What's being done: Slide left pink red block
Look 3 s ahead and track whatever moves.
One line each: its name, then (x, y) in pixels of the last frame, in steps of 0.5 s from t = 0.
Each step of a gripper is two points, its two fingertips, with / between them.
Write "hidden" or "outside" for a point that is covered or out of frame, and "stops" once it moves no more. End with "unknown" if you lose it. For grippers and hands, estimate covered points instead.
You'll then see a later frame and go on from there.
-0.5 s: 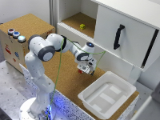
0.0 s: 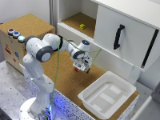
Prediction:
red block: (76, 70) (73, 68) (70, 66) (66, 65) (62, 63) stops
gripper: (80, 67)/(80, 67) (77, 65)/(77, 65) (74, 64)/(74, 64) (68, 62)/(68, 62) (65, 60)/(65, 60) (66, 58)/(66, 58) (64, 55)/(64, 55)

